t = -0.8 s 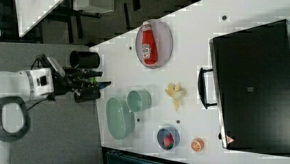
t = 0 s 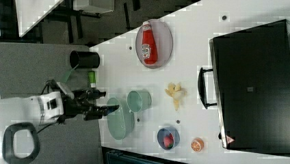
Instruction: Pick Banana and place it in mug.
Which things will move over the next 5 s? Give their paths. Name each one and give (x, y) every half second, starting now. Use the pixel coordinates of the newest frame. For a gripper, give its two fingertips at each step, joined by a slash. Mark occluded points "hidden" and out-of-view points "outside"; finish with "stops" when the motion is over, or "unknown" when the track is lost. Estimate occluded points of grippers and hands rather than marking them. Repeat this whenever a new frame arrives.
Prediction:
peeled banana plush toy: (176, 94) (176, 94) (176, 94) (176, 94) (169, 93) (160, 92) (148, 94) (130, 100) (112, 106) (112, 106) (130, 103)
black robot gripper: (119, 106)/(106, 94) (144, 93)/(135, 87) (163, 86)/(155, 87) (176, 92)/(164, 98) (171, 92)/(161, 97) (162, 91)/(156, 94) (149, 93)/(145, 94) (131, 100)/(127, 100) (113, 106)/(109, 107) (113, 109)/(108, 108) (129, 107)/(121, 104)

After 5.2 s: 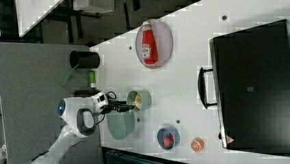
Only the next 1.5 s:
black robot gripper: (135, 107)/(127, 103) (118, 105)/(109, 95) (102, 103)/(91, 88) (92, 102)/(81, 83)

